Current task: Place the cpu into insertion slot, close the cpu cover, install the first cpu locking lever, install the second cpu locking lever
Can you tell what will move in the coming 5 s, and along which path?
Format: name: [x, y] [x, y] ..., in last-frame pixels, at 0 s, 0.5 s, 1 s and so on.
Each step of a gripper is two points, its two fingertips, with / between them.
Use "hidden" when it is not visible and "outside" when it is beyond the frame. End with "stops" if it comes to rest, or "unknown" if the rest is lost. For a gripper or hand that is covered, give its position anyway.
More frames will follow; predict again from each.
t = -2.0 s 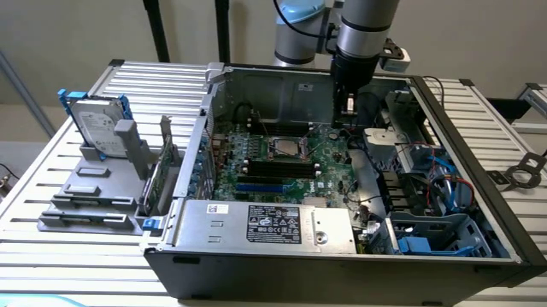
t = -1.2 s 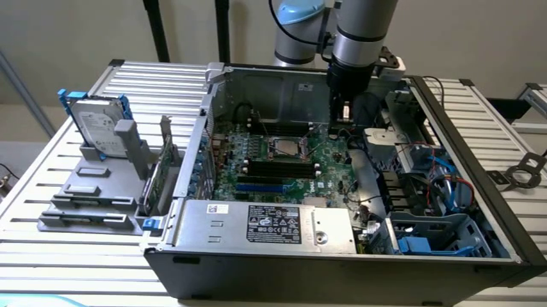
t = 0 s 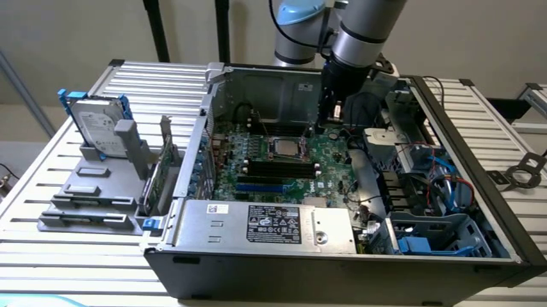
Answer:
metal cpu locking lever: [303, 143] [302, 141] [301, 140] [299, 140] [298, 140] [295, 140] [292, 142] [288, 144] stops
gripper: [318, 135]/[318, 134] [312, 134]/[312, 134] [306, 133]/[306, 132] [300, 131]/[300, 131] [293, 130]/[293, 129] [287, 131]/[287, 130] [282, 135]/[282, 135] [272, 138]/[272, 138] [269, 141]/[269, 141] stops

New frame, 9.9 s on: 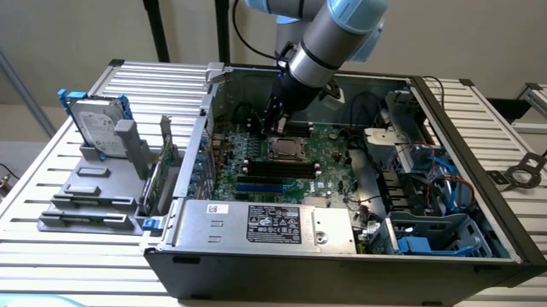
gripper: [261, 140]/[261, 139] [261, 140]/[261, 140] [261, 140]/[261, 140] [261, 141]/[261, 140] [261, 141]/[261, 141] [258, 137]/[258, 137] [255, 132]/[255, 131] [252, 130]/[252, 130] [250, 130]/[250, 129] stops

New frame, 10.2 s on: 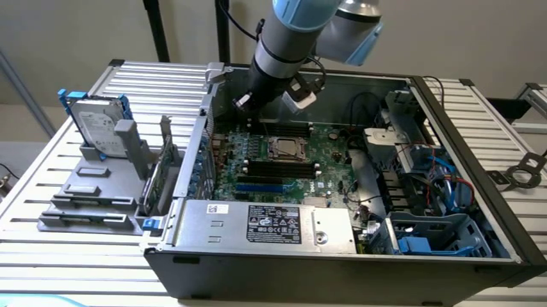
metal cpu locking lever: [262, 125] [267, 126] [271, 127] [275, 128] [279, 129] stops
gripper: [254, 116]/[254, 116] [257, 116]/[257, 116] [263, 115]/[263, 115] [271, 115]/[271, 115] [274, 116]/[274, 116] [274, 118]/[274, 117] [275, 119]/[275, 119] [272, 121]/[272, 121] [271, 124]/[272, 124] [274, 126]/[274, 126] [274, 129]/[275, 129]

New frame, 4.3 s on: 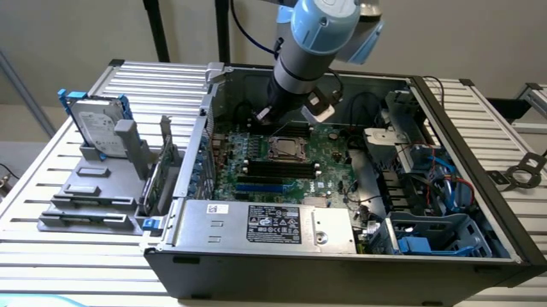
gripper: [273, 125]/[273, 125] [274, 127]/[275, 127] [274, 130]/[274, 130] [274, 133]/[274, 133] [273, 134]/[274, 134] [274, 134]/[275, 134] [276, 135]/[276, 135] [277, 136]/[277, 135] [279, 136]/[279, 136] stops

